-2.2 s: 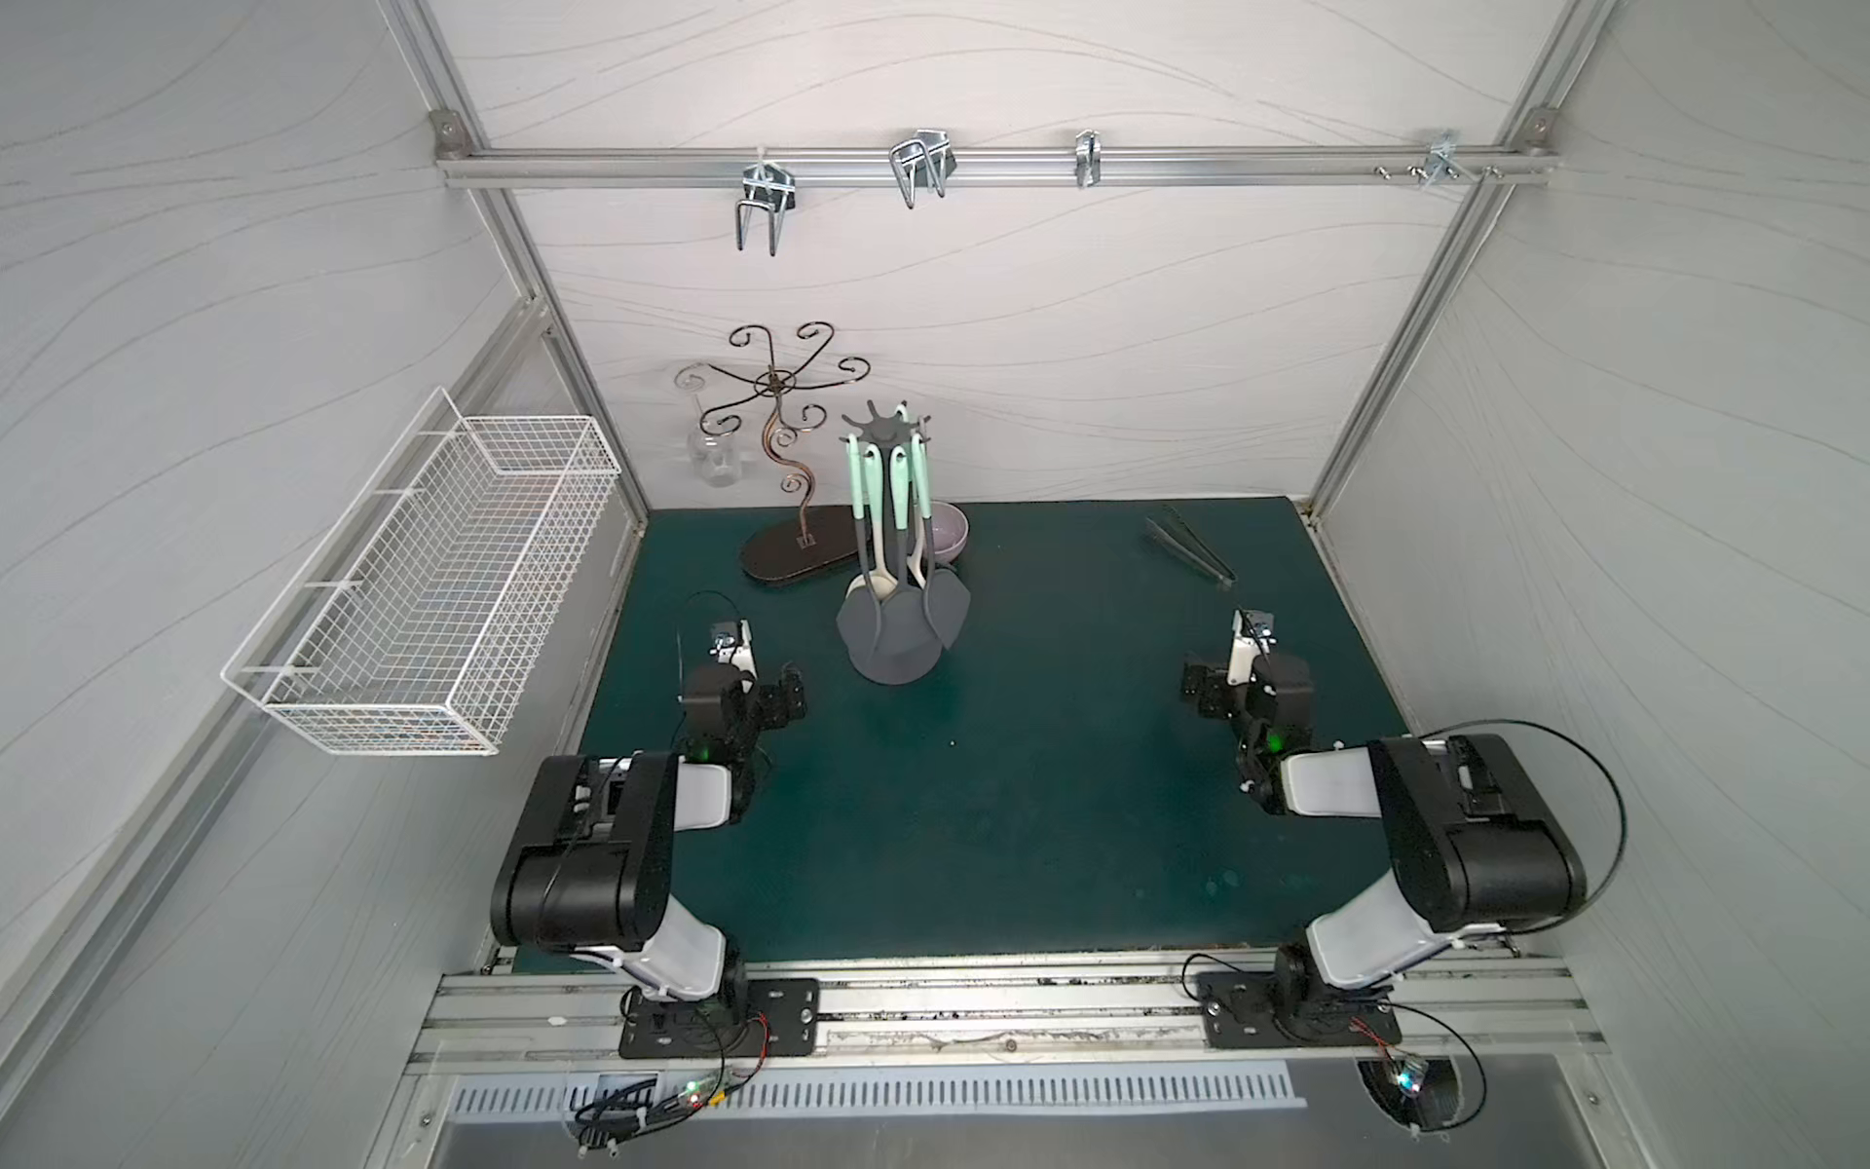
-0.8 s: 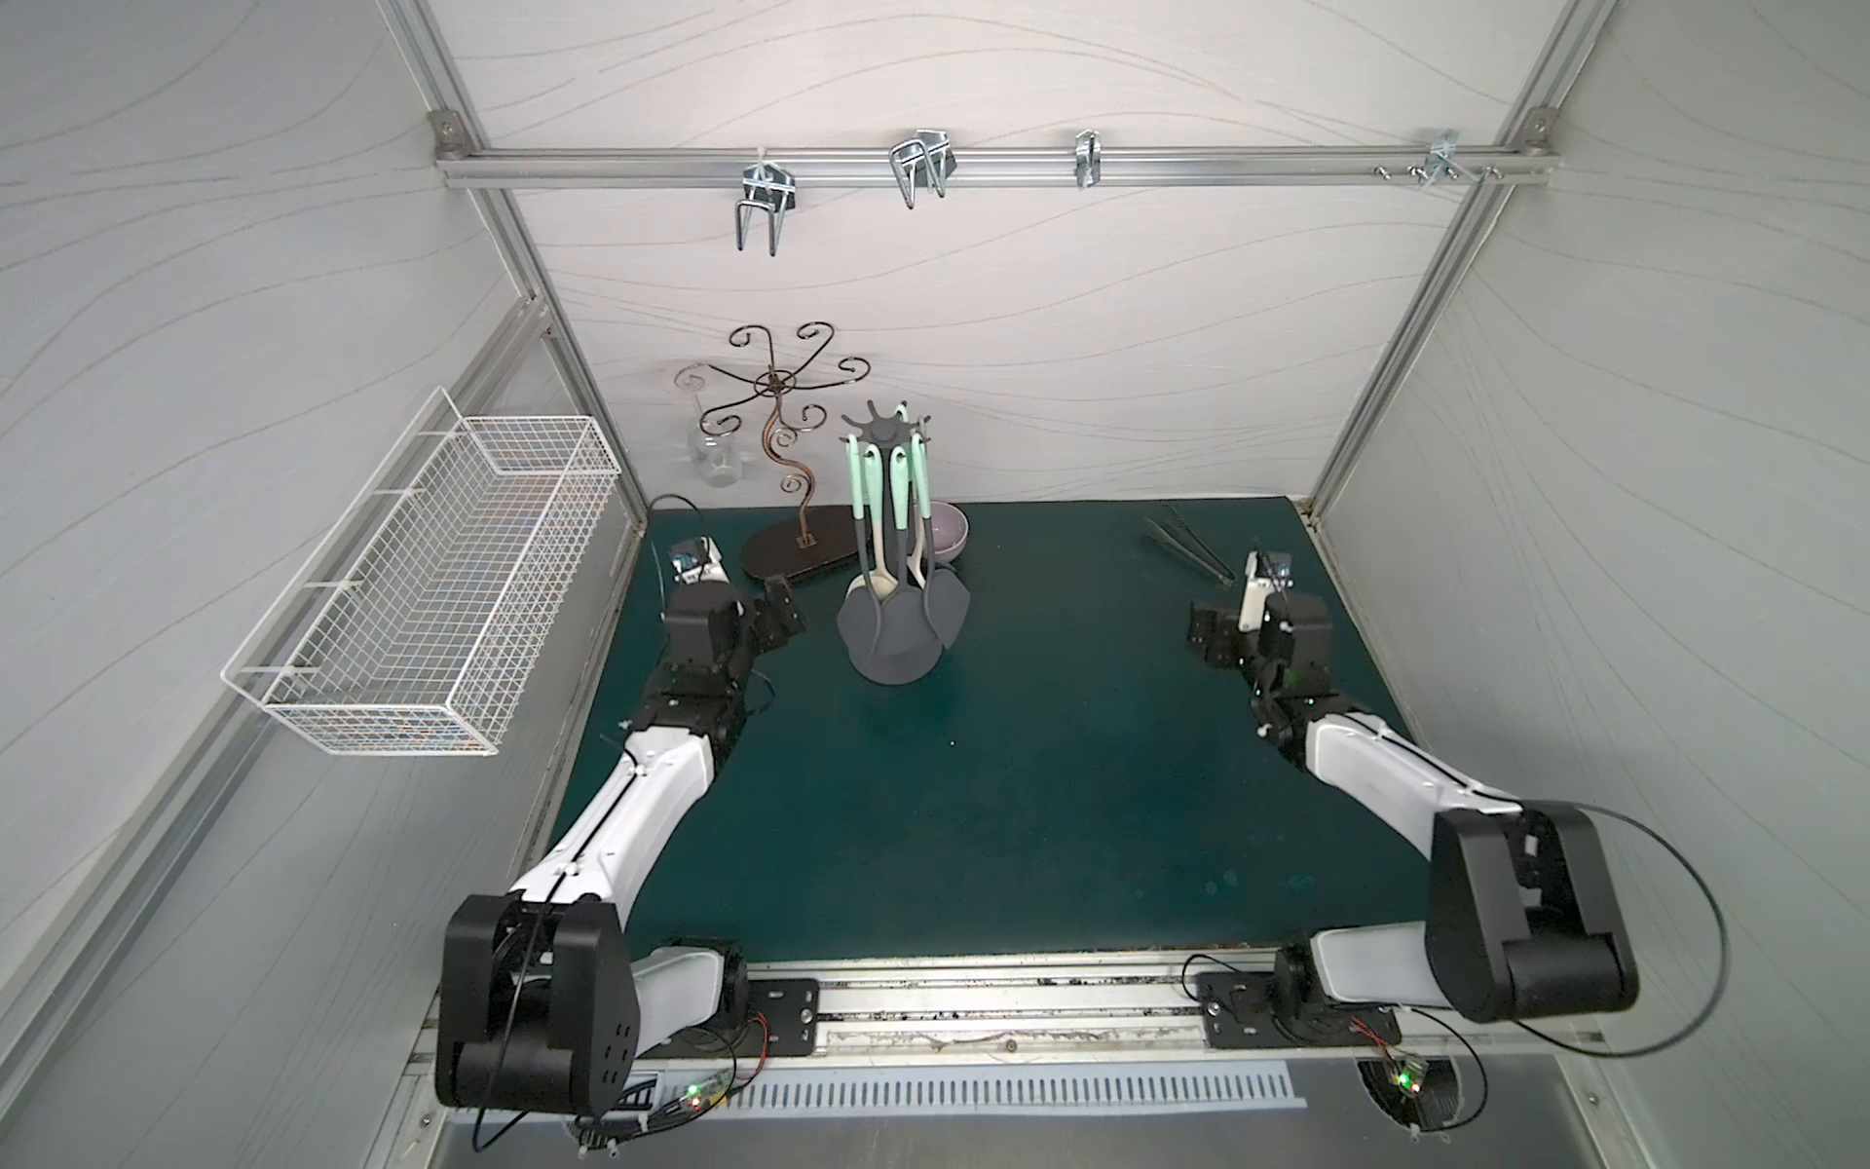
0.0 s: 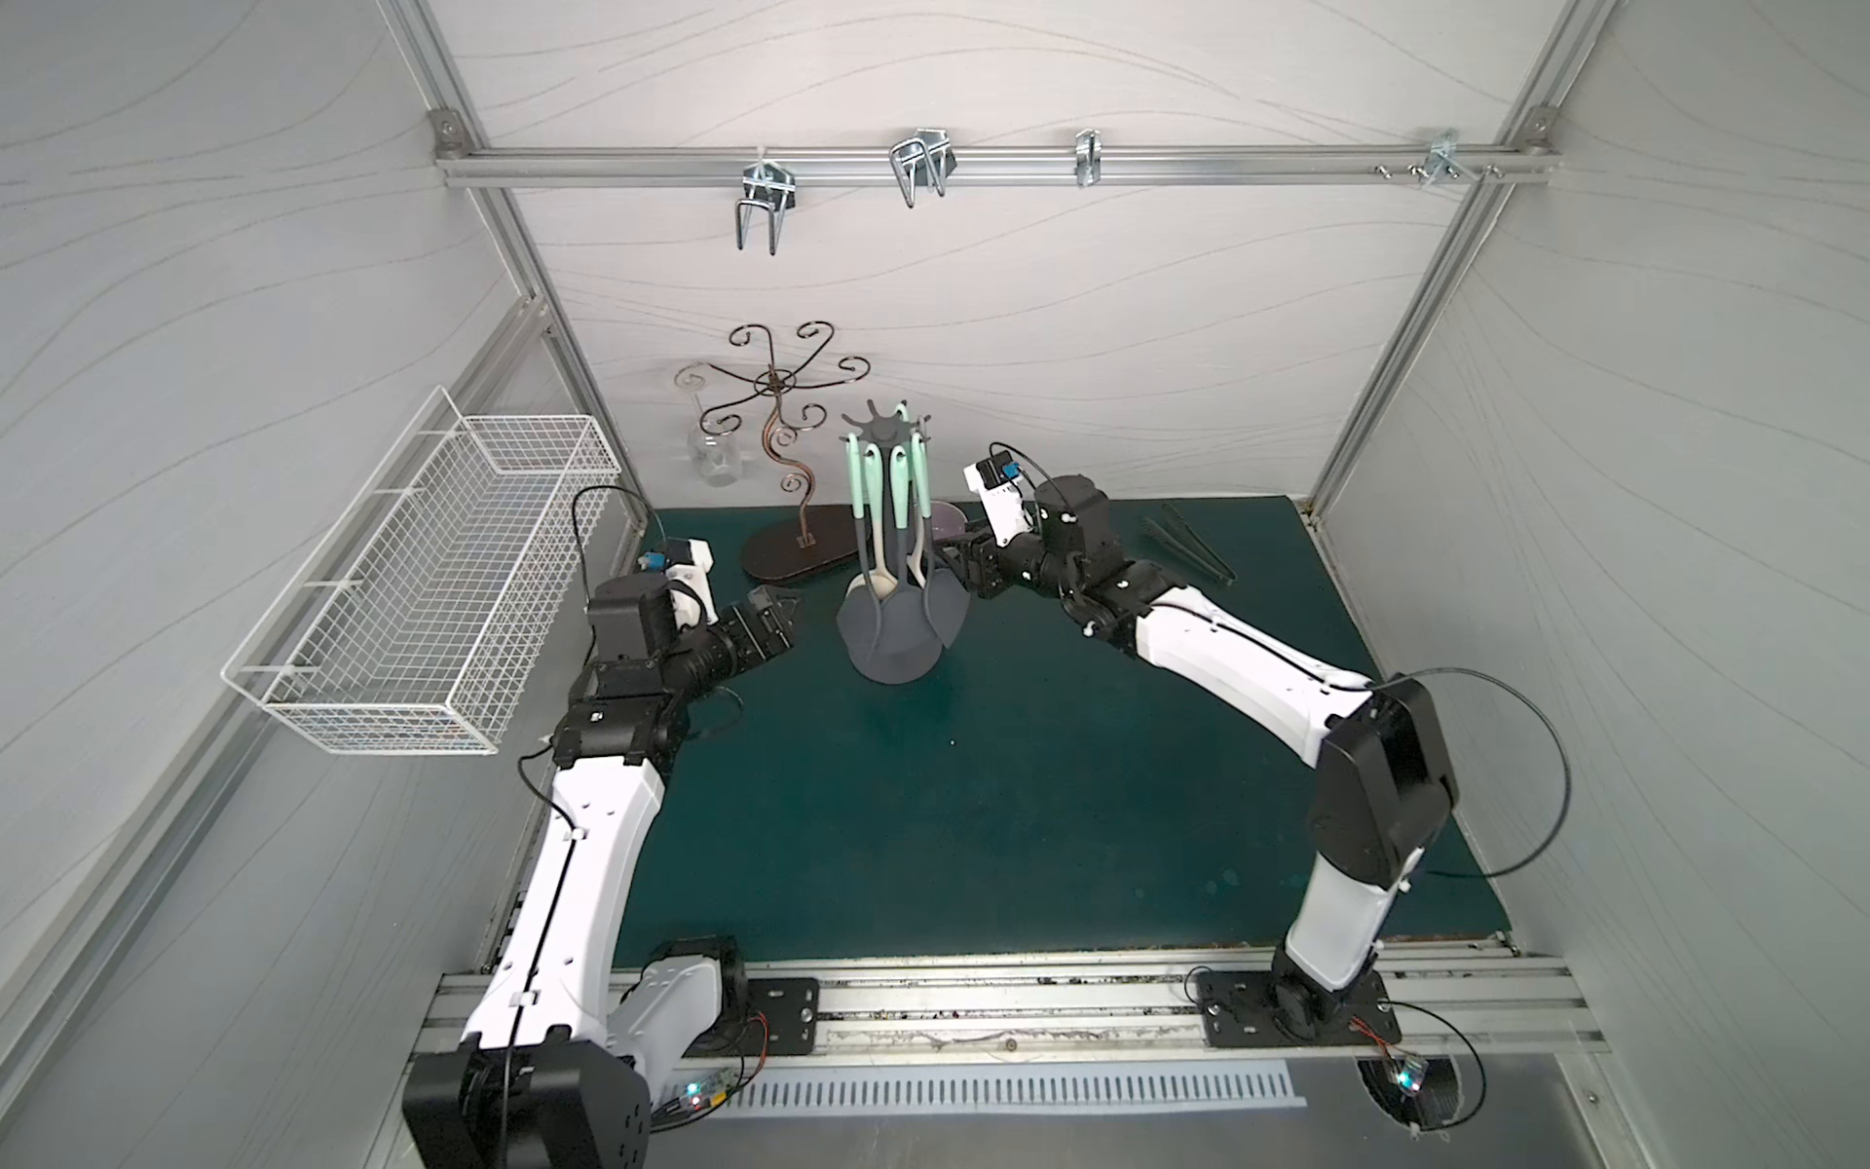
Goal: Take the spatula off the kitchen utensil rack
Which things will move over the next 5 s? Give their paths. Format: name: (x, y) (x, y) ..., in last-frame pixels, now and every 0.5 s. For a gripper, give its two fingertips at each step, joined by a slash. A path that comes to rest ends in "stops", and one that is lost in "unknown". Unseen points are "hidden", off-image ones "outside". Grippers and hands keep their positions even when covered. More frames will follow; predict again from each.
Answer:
robot's left gripper: (752, 621)/(805, 599) (762, 618)/(813, 600) (757, 617)/(810, 601) (752, 617)/(806, 600) (751, 617)/(806, 600) (752, 618)/(806, 600) (753, 619)/(807, 600) (763, 531)/(809, 518) (812, 489)/(850, 483) stops
robot's right gripper: (934, 546)/(963, 529) (917, 550)/(945, 531) (925, 546)/(930, 541) (934, 553)/(938, 550) (947, 557)/(951, 553) (963, 552)/(967, 549) (957, 558)/(973, 546) (944, 517)/(974, 494) (920, 464)/(939, 448) (907, 466)/(924, 453) (908, 461)/(912, 458)

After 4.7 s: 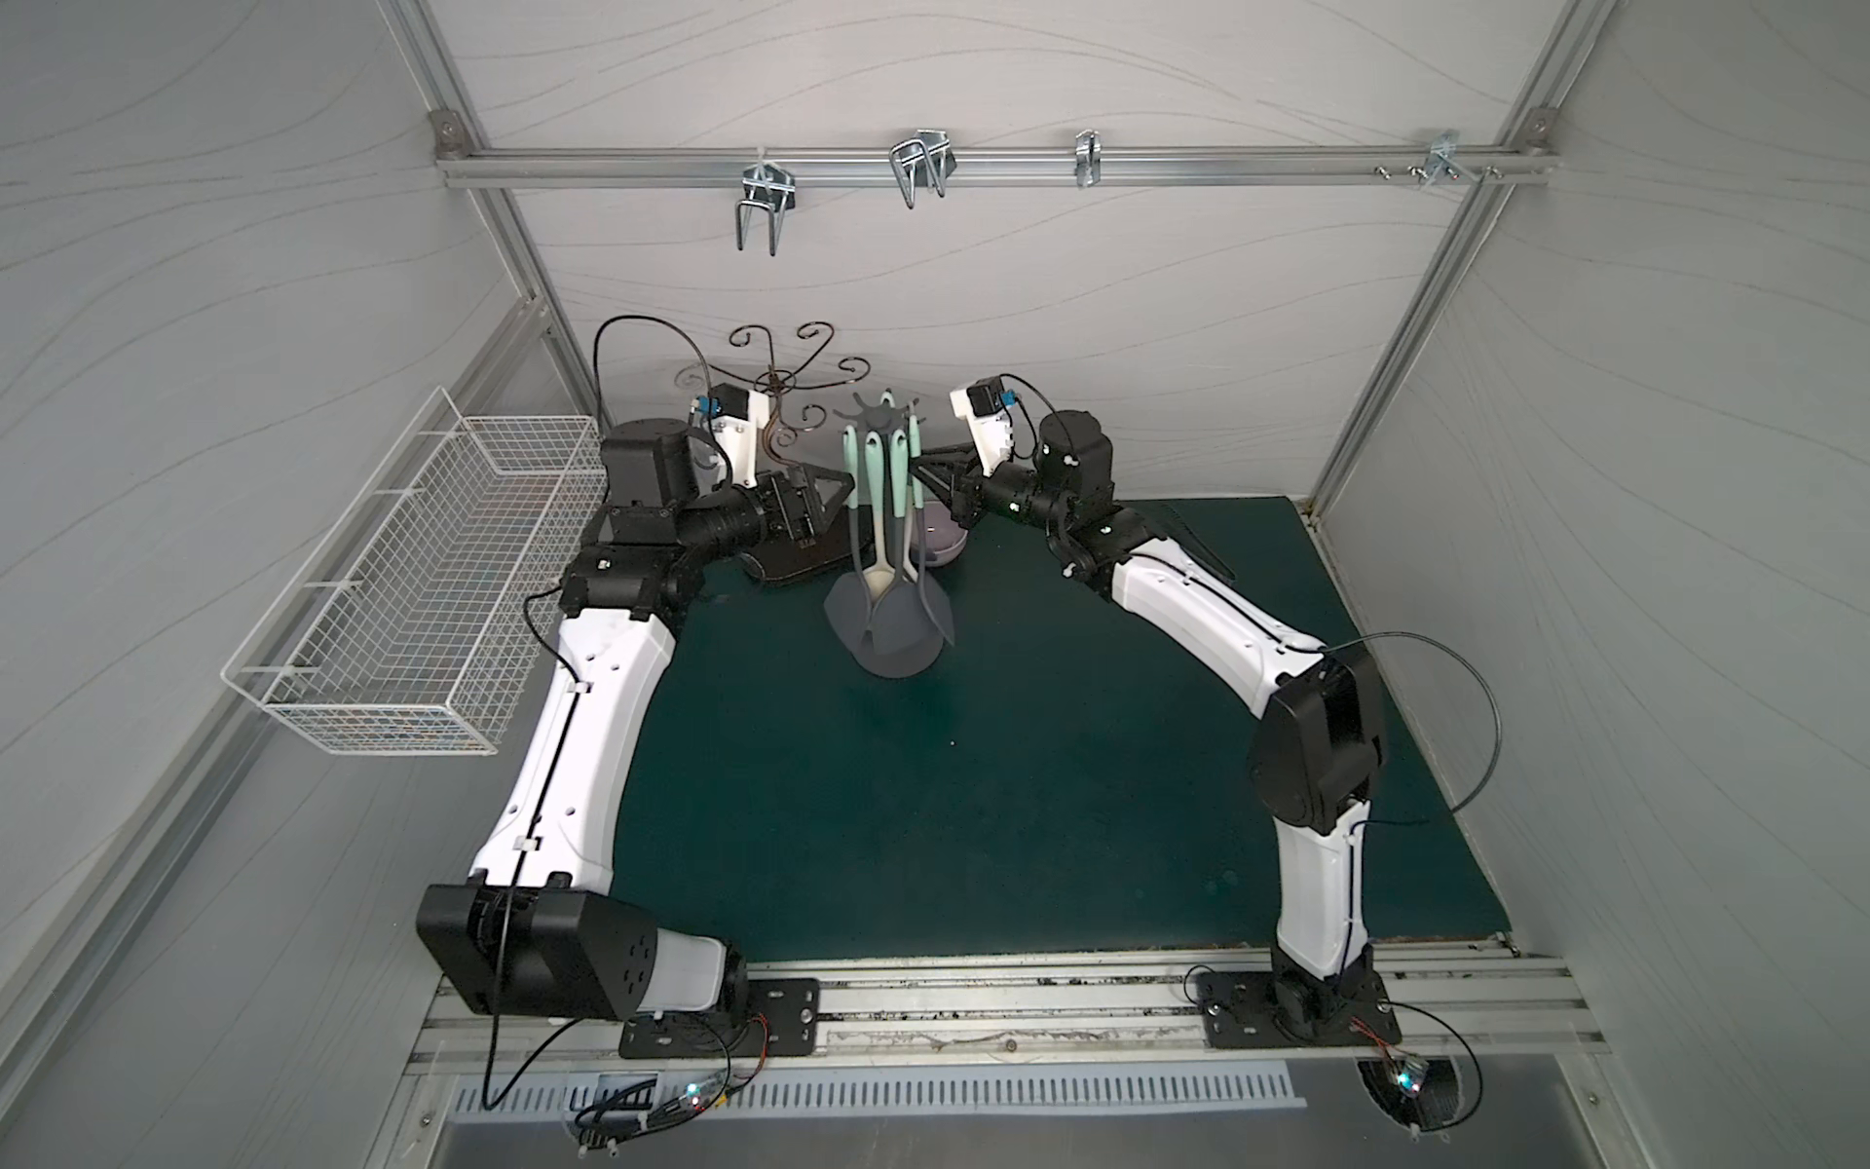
grey spatula with mint handle: (923, 541) (934, 536) (938, 535) (940, 535) (946, 534) (958, 533) (983, 517) (1007, 556) (1049, 669) (1031, 736) (1028, 731)
robot's left gripper: (814, 486)/(853, 483) (802, 477)/(845, 471) (812, 431)/(843, 420) (832, 436)/(845, 428) (838, 423)/(838, 423) (841, 424)/(841, 424) (835, 426)/(835, 426) (817, 451)/(858, 428) (811, 558)/(868, 556) (959, 603)/(995, 607) (990, 602)/(998, 602)
robot's right gripper: (911, 460)/(915, 457) (909, 471)/(914, 467) (917, 474)/(922, 470) (913, 473)/(919, 469) (921, 470)/(927, 466) (935, 467)/(941, 463) (966, 433)/(973, 430) (1004, 460)/(1011, 458) (1037, 578)/(1042, 575) (995, 652)/(999, 647) (998, 644)/(1003, 640)

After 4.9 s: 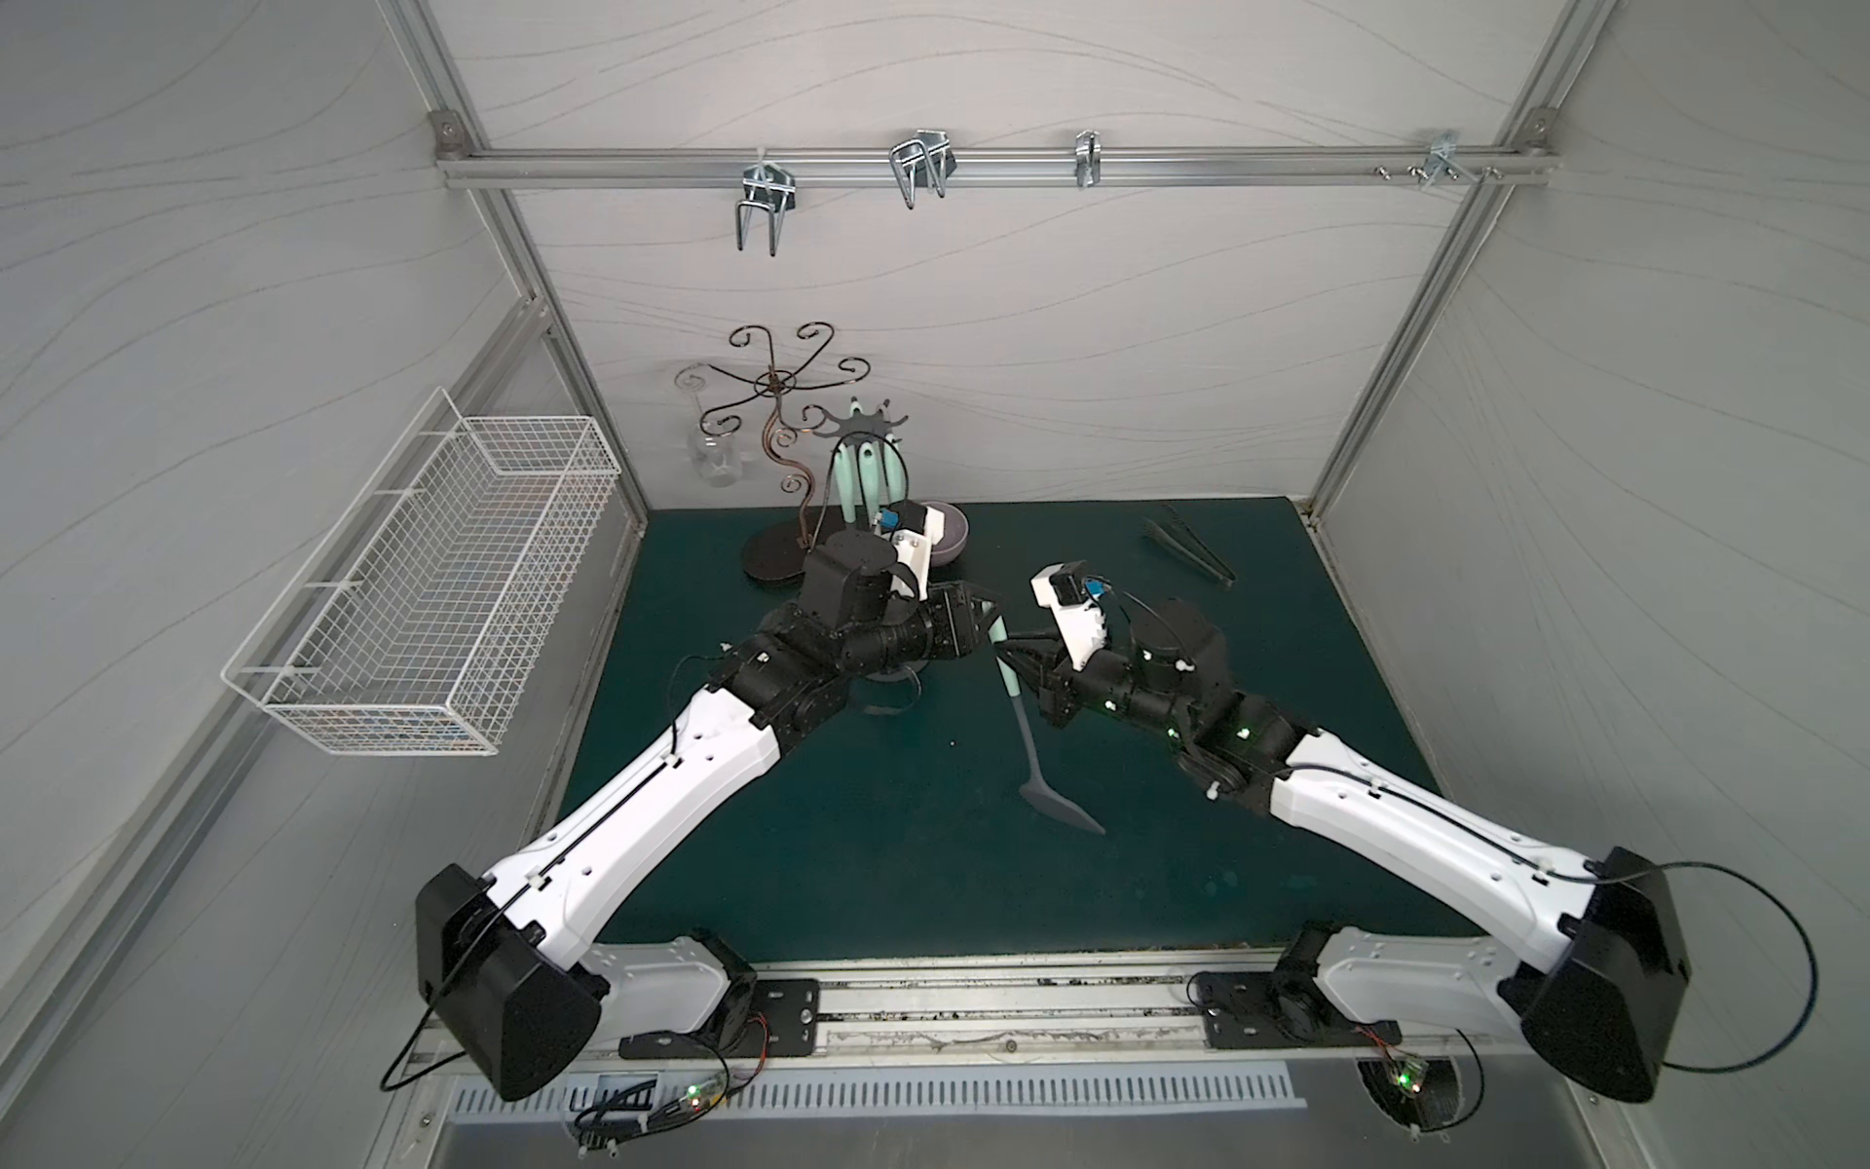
grey spatula with mint handle: (1031, 734) (1005, 718) (999, 728) (1008, 745) (1004, 739) (1003, 728) (1005, 717) (997, 719) (989, 722) stops
robot's left gripper: (983, 603)/(1003, 602) (980, 581)/(982, 581) (975, 585)/(976, 586) (979, 589)/(979, 590) (978, 582)/(978, 583) (908, 560)/(950, 589) (749, 597)/(832, 600) (742, 610)/(825, 611) (740, 611)/(822, 611) (739, 611)/(821, 612) (749, 597)/(824, 588)
robot's right gripper: (998, 644)/(1002, 640) (1011, 633)/(1029, 609) (1014, 681)/(1014, 664) (1008, 731)/(1002, 710) (988, 731)/(985, 722) (998, 692)/(1001, 690) (996, 665)/(1001, 665) (973, 694)/(978, 694) (970, 701)/(979, 701) (973, 699)/(985, 699) (967, 596)/(988, 593)

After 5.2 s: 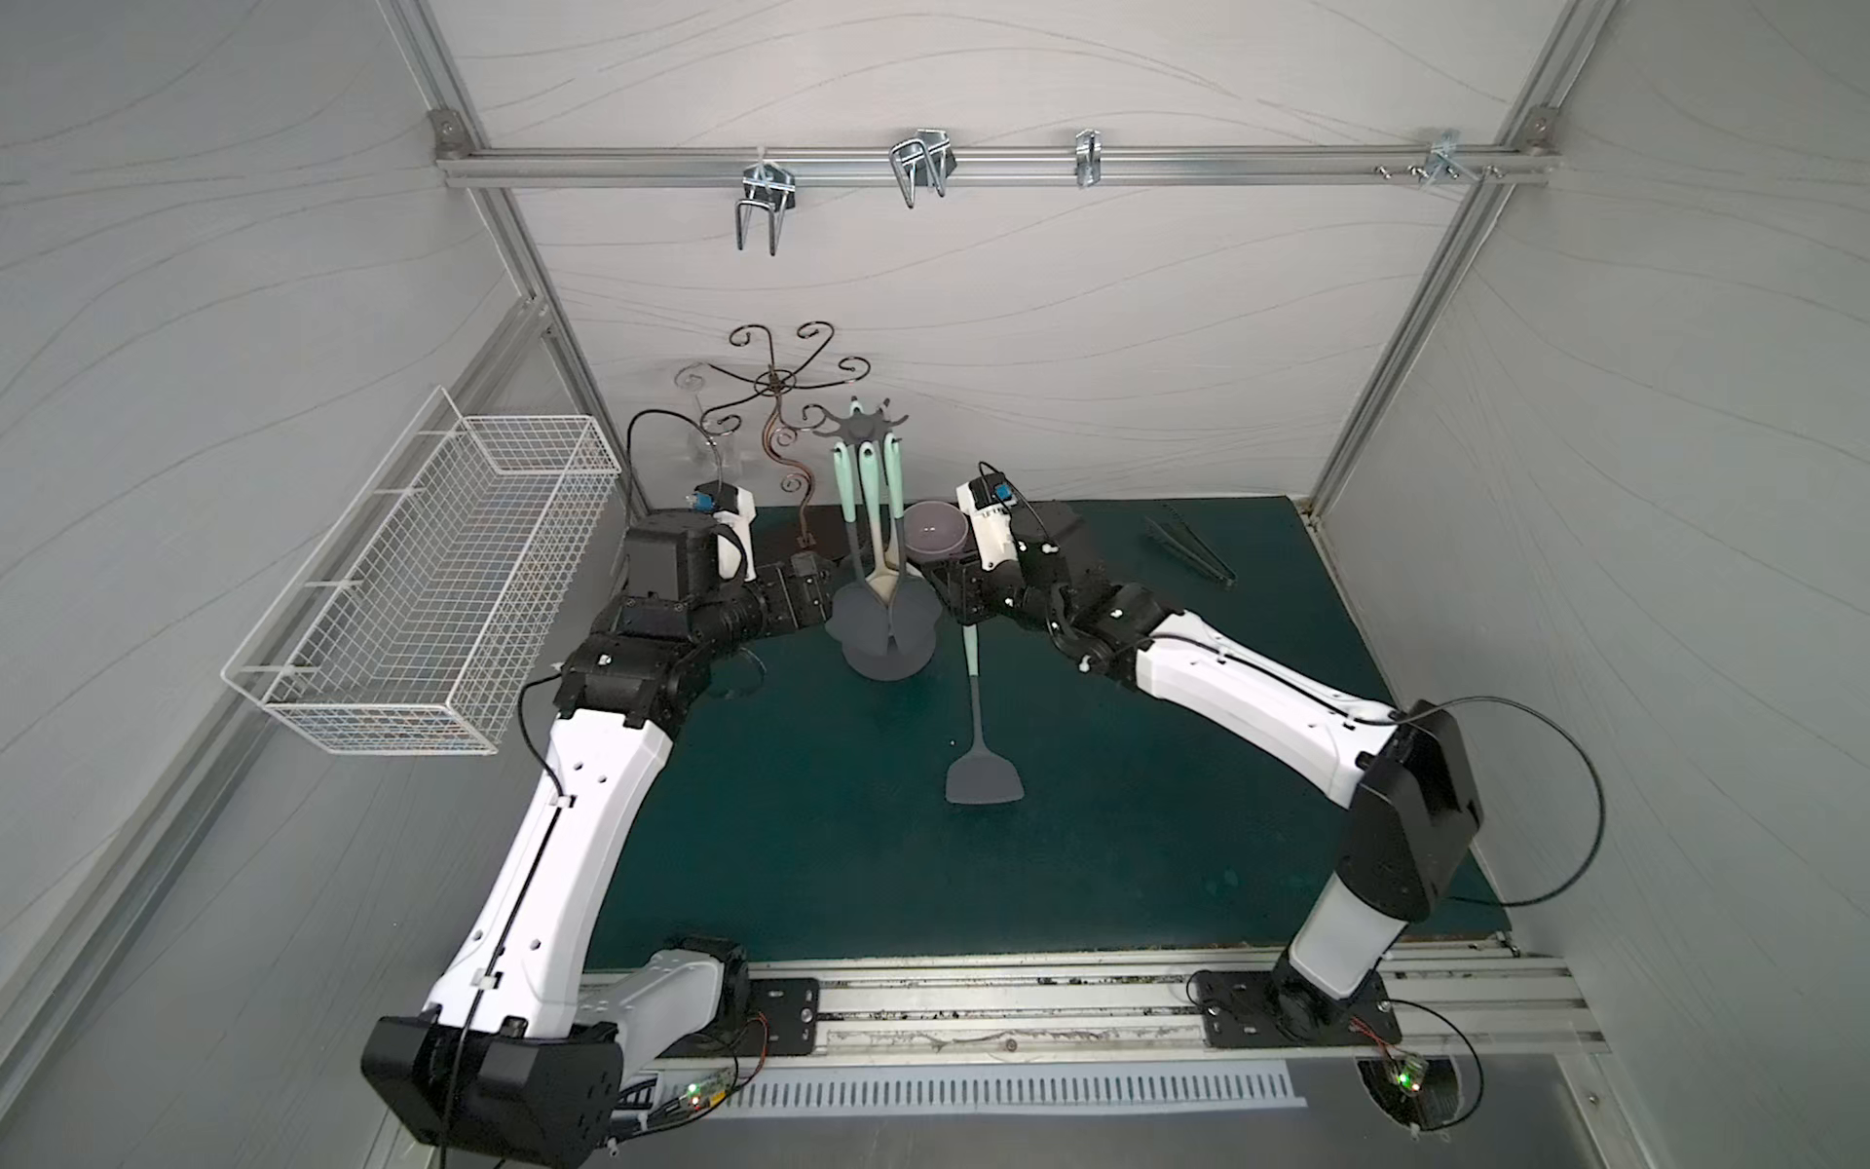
grey spatula with mint handle: (903, 555) (903, 556) (903, 558) (921, 560) (937, 565) (968, 577) (1062, 626) (1088, 676) (1065, 723) (1060, 718) (1049, 715)
robot's left gripper: (764, 582)/(835, 570) (765, 575)/(833, 562) (760, 571)/(827, 556) (764, 569)/(827, 552) (763, 552)/(826, 535) (758, 553)/(823, 541) (909, 625)/(965, 649) (931, 676)/(989, 699) (811, 671)/(877, 683) (803, 679)/(869, 693) (799, 679)/(864, 691)
robot's right gripper: (925, 566)/(949, 557) (885, 533)/(908, 523) (893, 530)/(898, 528) (907, 534)/(913, 530) (916, 527)/(921, 523) (951, 543)/(957, 540) (1075, 590)/(1082, 590) (1085, 624)/(1092, 624) (1051, 665)/(1057, 665) stops

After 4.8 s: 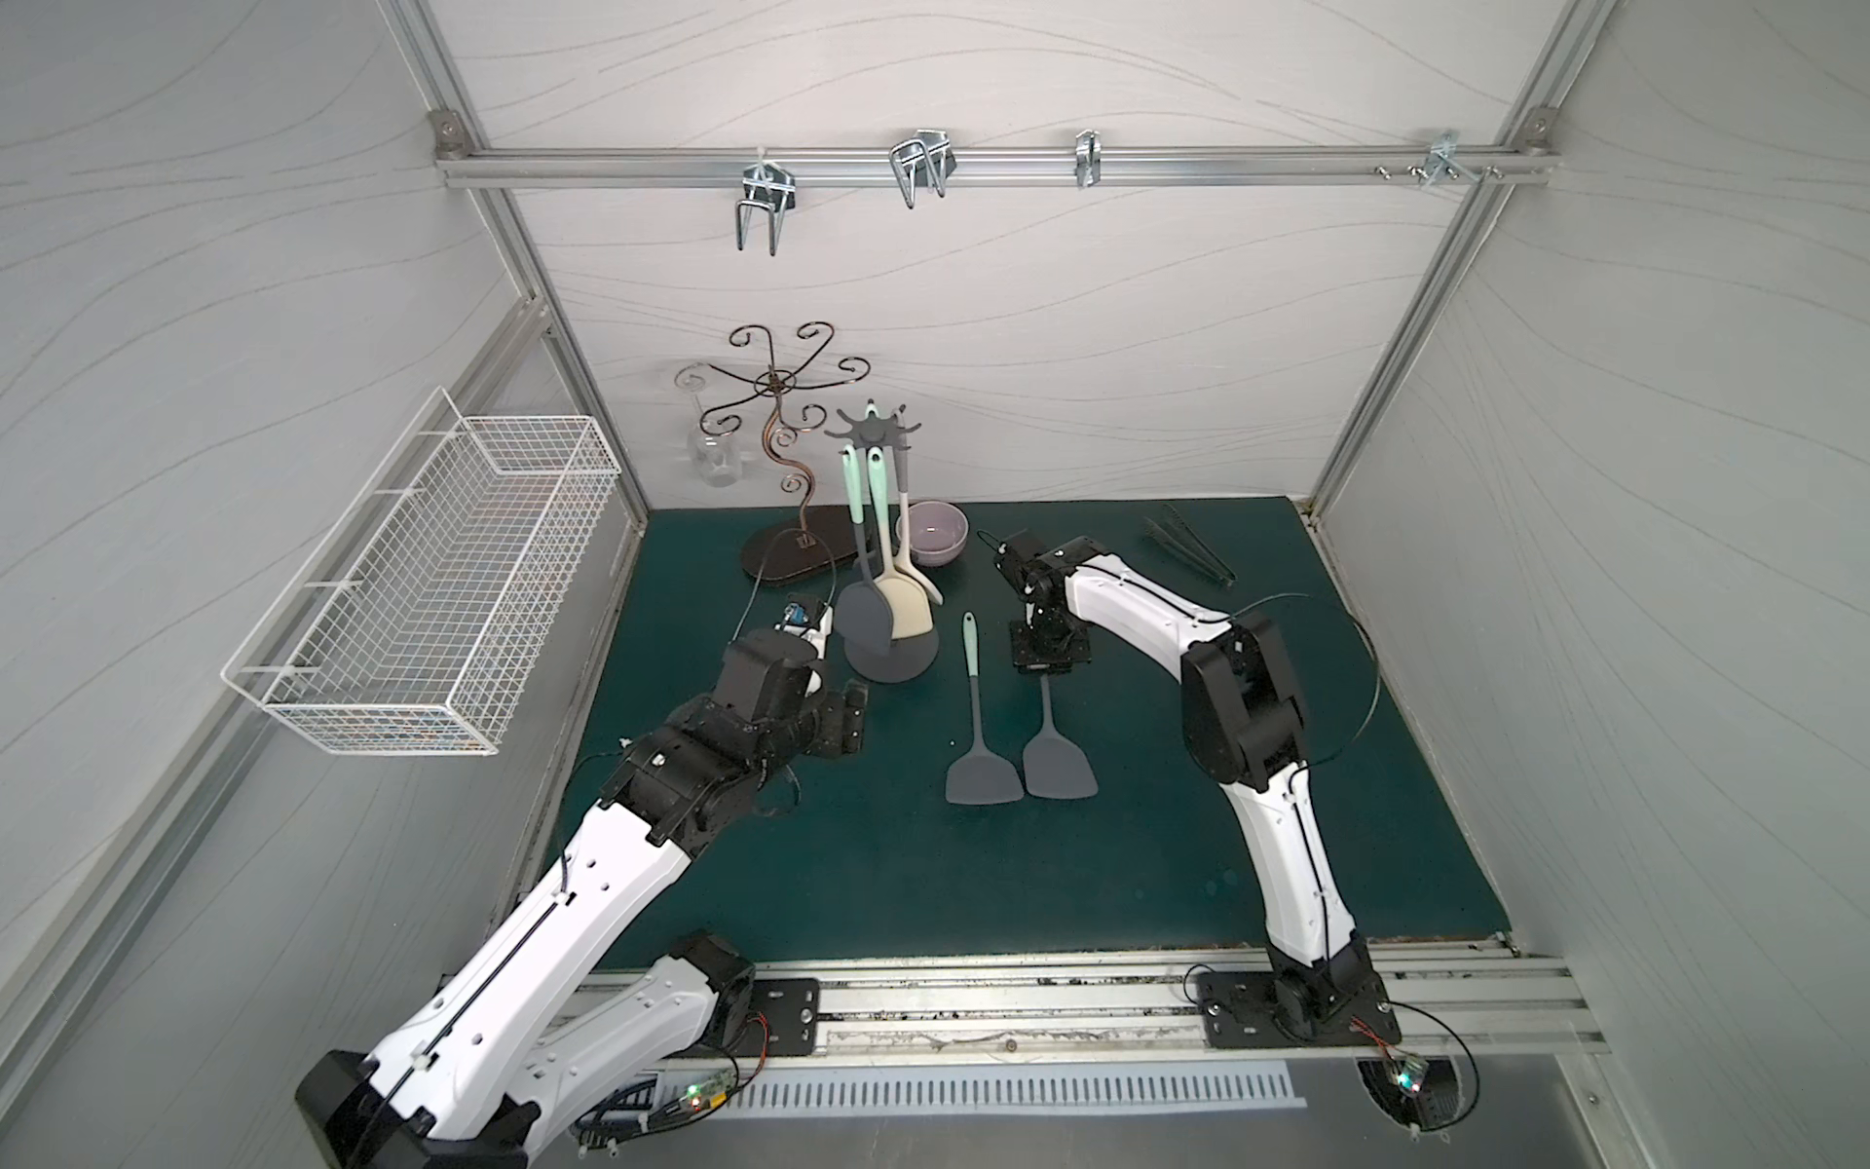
robot's left gripper: (799, 679)/(865, 692) (798, 679)/(863, 691) (798, 680)/(863, 691) (785, 678)/(851, 686) (801, 615)/(869, 619) (799, 491)/(869, 489) (776, 466)/(843, 456) (761, 480)/(827, 467) stops
robot's right gripper: (1039, 674)/(1045, 673) (1032, 677)/(1044, 677) (1030, 683)/(1044, 682) (1026, 623)/(1043, 622) (967, 554)/(984, 550) (918, 516)/(935, 509) (892, 495)/(908, 488) (892, 494)/(896, 491) (891, 502)/(895, 498) (903, 497)/(907, 493) (909, 495)/(913, 492)

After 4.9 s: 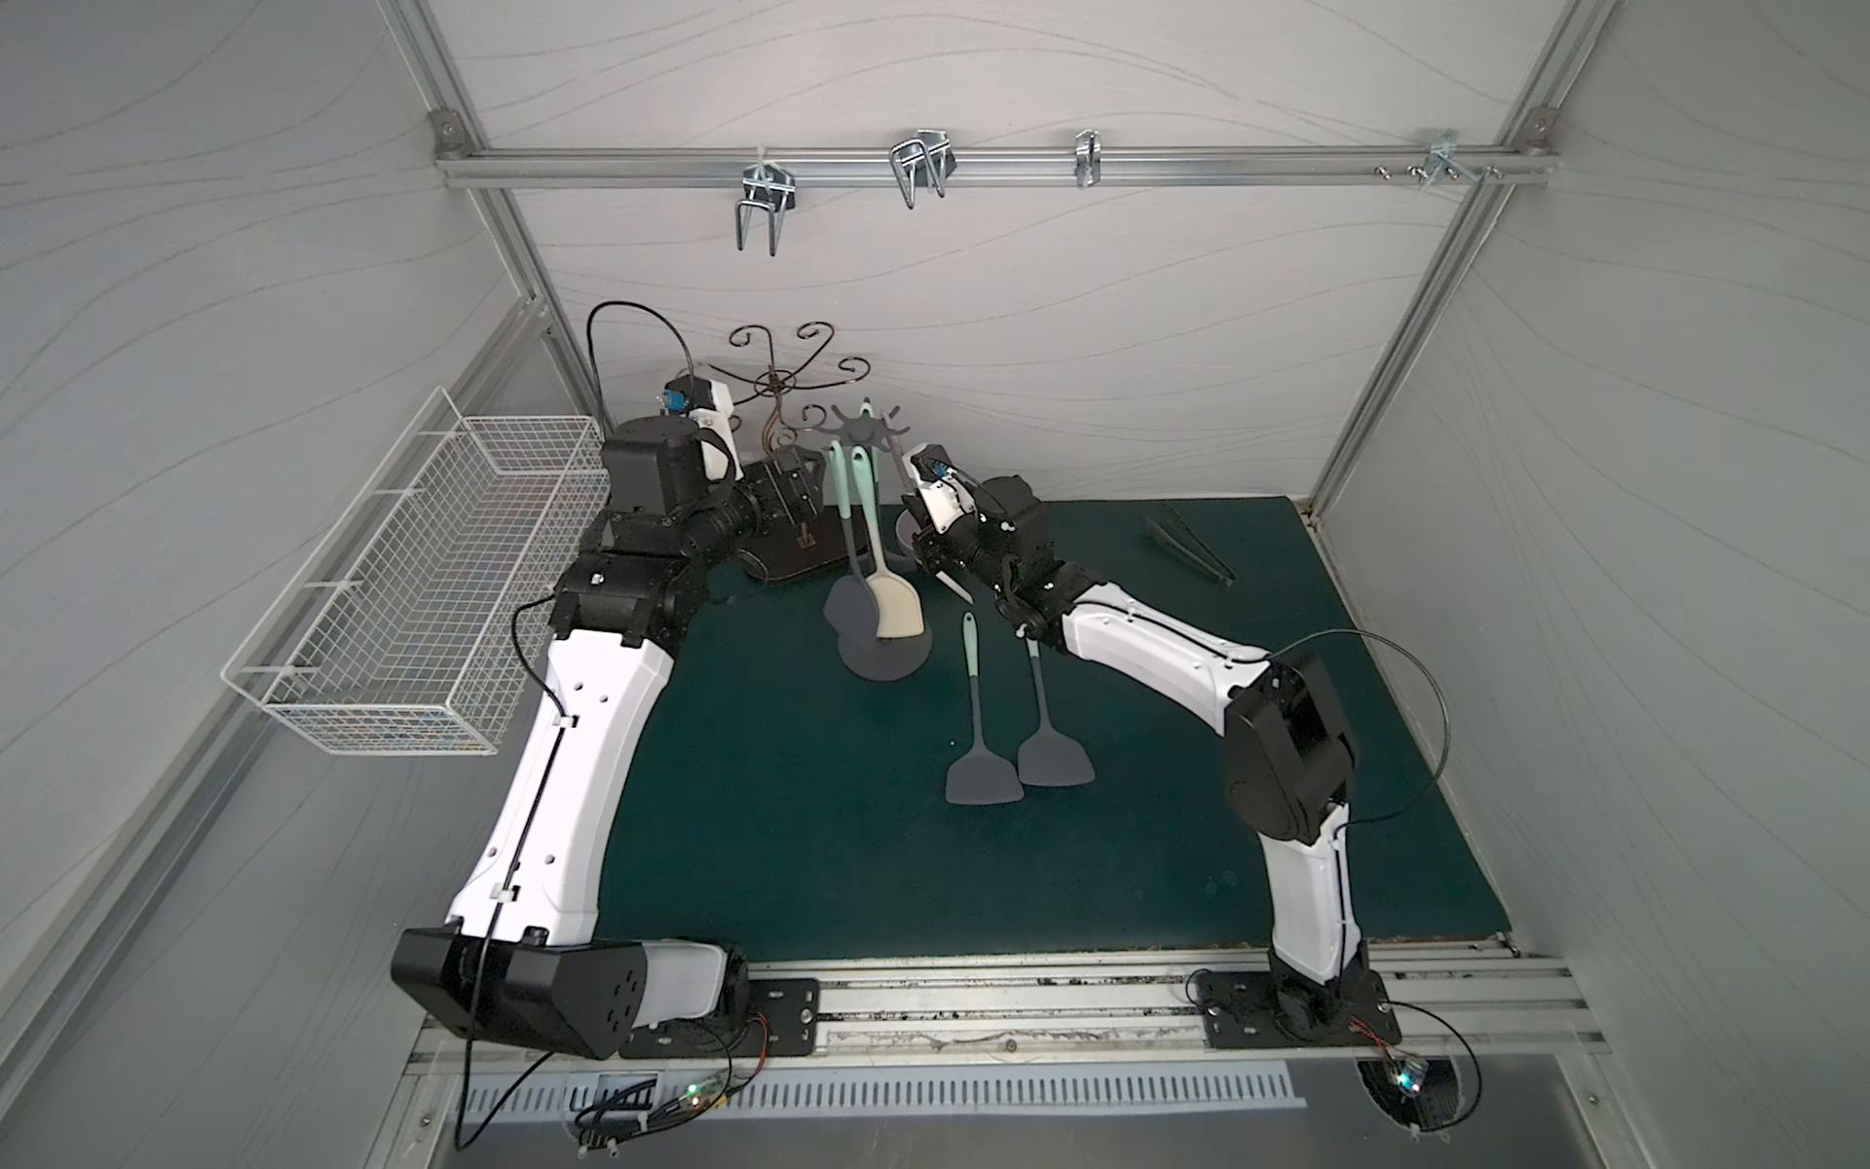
cream spatula with grey handle: (926, 526) (924, 532) (923, 535) (925, 535) (933, 535) (965, 493) (973, 482) (1022, 545) (1019, 640) (1001, 698) (978, 710)
robot's left gripper: (758, 476)/(821, 460) (778, 461)/(828, 448) (807, 424)/(830, 412) (833, 414)/(844, 405) (837, 408)/(837, 408) (834, 414)/(834, 414) (819, 423)/(843, 398) (780, 450)/(825, 420) (870, 577)/(928, 588) (963, 597)/(1003, 604) (944, 588)/(954, 592)
robot's right gripper: (908, 494)/(913, 491) (919, 490)/(924, 488) (917, 494)/(921, 492) (917, 496)/(921, 493) (920, 495)/(925, 493) (954, 463)/(958, 461) (962, 453)/(966, 451) (1014, 502)/(1019, 501) (1002, 629)/(1006, 626) (979, 669)/(982, 666) (1009, 657)/(1019, 636)

